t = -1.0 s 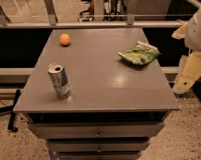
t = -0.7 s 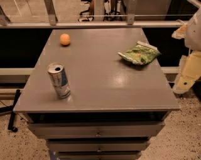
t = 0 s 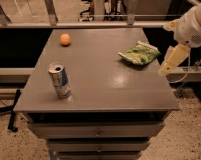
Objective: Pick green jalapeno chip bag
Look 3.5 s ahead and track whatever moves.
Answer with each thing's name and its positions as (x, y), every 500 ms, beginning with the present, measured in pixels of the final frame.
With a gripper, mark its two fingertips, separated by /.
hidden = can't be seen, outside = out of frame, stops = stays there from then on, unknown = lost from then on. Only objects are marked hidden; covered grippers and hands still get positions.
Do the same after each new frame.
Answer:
green jalapeno chip bag: (140, 54) (140, 54) (140, 54) (140, 52) (141, 48) (139, 45) (136, 42) (135, 41)
robot gripper with yellow fingers: (161, 74)/(165, 27) (149, 68)/(158, 29) (139, 68)/(152, 36) (136, 64)/(145, 44) (138, 56)/(140, 51) (138, 49)/(139, 44) (138, 41)/(138, 38) (139, 37)/(138, 34)

